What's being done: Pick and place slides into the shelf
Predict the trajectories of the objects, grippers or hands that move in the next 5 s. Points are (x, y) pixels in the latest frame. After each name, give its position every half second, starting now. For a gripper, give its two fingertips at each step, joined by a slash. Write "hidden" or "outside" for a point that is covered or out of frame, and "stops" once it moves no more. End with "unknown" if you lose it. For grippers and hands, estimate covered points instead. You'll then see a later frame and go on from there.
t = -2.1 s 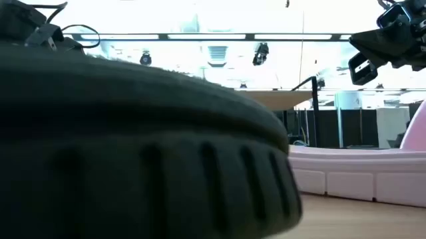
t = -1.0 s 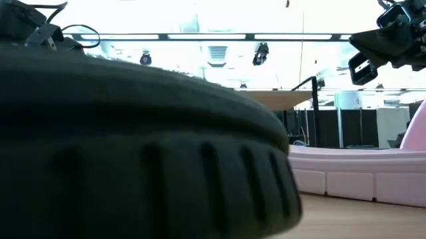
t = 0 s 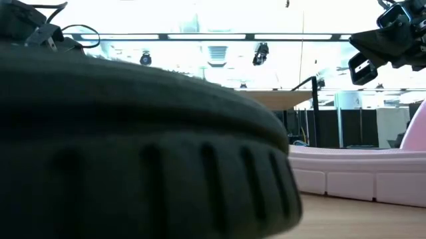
robot's right gripper: (351, 39)/(351, 39) (351, 11)/(351, 11) (332, 27)/(332, 27) (305, 7)/(306, 12) (370, 32)/(372, 38) outside outside outside outside outside outside

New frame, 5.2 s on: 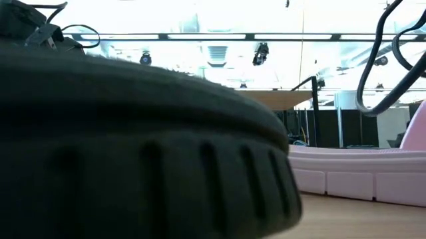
pink slide sandal: hidden hidden (381, 19) (317, 33) (279, 51) (240, 68) (221, 79) (224, 78) (223, 80) stops
robot's right gripper: outside outside outside (301, 12)/(301, 12) (248, 33)/(248, 34) (210, 59)/(210, 60) (217, 68)/(217, 68) (217, 76)/(217, 76) (210, 67)/(213, 72) (196, 40)/(204, 51) (299, 18)/(297, 35)

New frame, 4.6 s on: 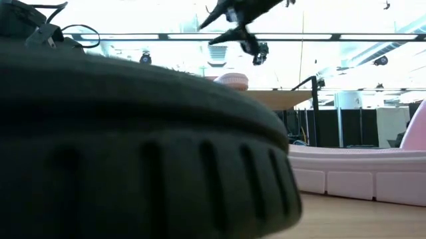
pink slide sandal: (379, 167) (379, 167) (379, 167) (379, 167) (379, 167) (378, 164) (372, 147) (365, 130) (305, 63) (267, 39) (267, 64)
robot's right gripper: (204, 29)/(211, 42) (324, 20)/(317, 38) (410, 31)/(375, 55) outside outside/(401, 103) outside outside outside (223, 7)/(224, 8) (245, 22)/(246, 24) (251, 60)/(251, 61)

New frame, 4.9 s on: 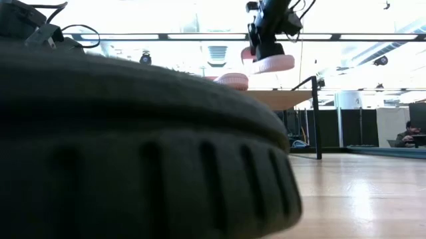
pink slide sandal: (224, 82) (224, 82) (224, 82) (224, 82) (224, 82) (223, 82) (216, 83) (210, 83) (205, 83) (196, 84) (190, 84)
pink slide sandal: (268, 61) (267, 76) (267, 82) (268, 82) (268, 82) (266, 82) (255, 83) (245, 83) (241, 83) (229, 83) (223, 84)
wooden shelf with black frame: (234, 110) (234, 110) (234, 110) (234, 110) (234, 110) (233, 110) (226, 111) (221, 111) stops
robot's right gripper: (252, 54)/(252, 55) (248, 72)/(249, 74) (241, 74)/(247, 82) (240, 54)/(252, 62) (290, 71)/(291, 71) (290, 83)/(290, 83) (264, 82)/(264, 82) (268, 77)/(268, 77) (268, 96)/(268, 96) (244, 87)/(244, 87) (253, 82)/(253, 82)

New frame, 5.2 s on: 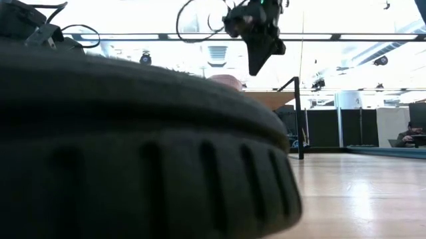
black slide sandal: (136, 149) (136, 149) (136, 149) (136, 149) (136, 149) (136, 149) (136, 149) (136, 149) (136, 149) (136, 149) (138, 165)
robot's left gripper: (109, 97)/(109, 97) (110, 93)/(110, 93) (116, 43)/(116, 43) (99, 43)/(99, 43) (85, 15)/(85, 15) (17, 50)/(17, 50) (41, 61)/(15, 58) (49, 67)/(24, 67) (60, 64)/(39, 61) (64, 89)/(41, 90) (92, 109)/(77, 115)
robot's right gripper: (253, 74)/(253, 74) (236, 14)/(236, 14) (245, 7)/(245, 7) (247, 10)/(247, 10) (259, 13)/(259, 13) (261, 17)/(261, 17) (264, 19)/(264, 19) (264, 19)/(264, 19) (266, 19)/(266, 19) (277, 27)/(277, 27) (280, 32)/(280, 32)

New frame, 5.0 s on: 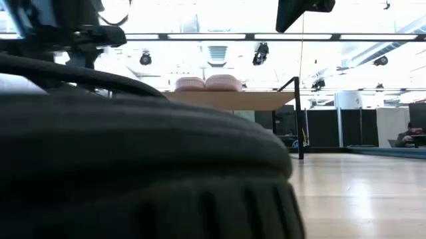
black slide sandal: (60, 123) (80, 85) (101, 107) (123, 118) hidden hidden hidden hidden hidden hidden hidden
robot's left gripper: (94, 110)/(81, 114) (138, 84)/(138, 84) (156, 115)/(156, 115) (170, 116)/(170, 117) (168, 115)/(169, 121) (167, 63)/(168, 63) (87, 5)/outside outside (60, 46)/outside (59, 75)/(53, 16) (62, 98)/(59, 59)
robot's right gripper: (280, 32)/(280, 32) (280, 18)/(280, 18) (288, 20)/(288, 20) (289, 25)/(289, 25) (292, 26)/(292, 26) (297, 26)/(297, 26) (307, 8)/(307, 8) outside outside outside outside

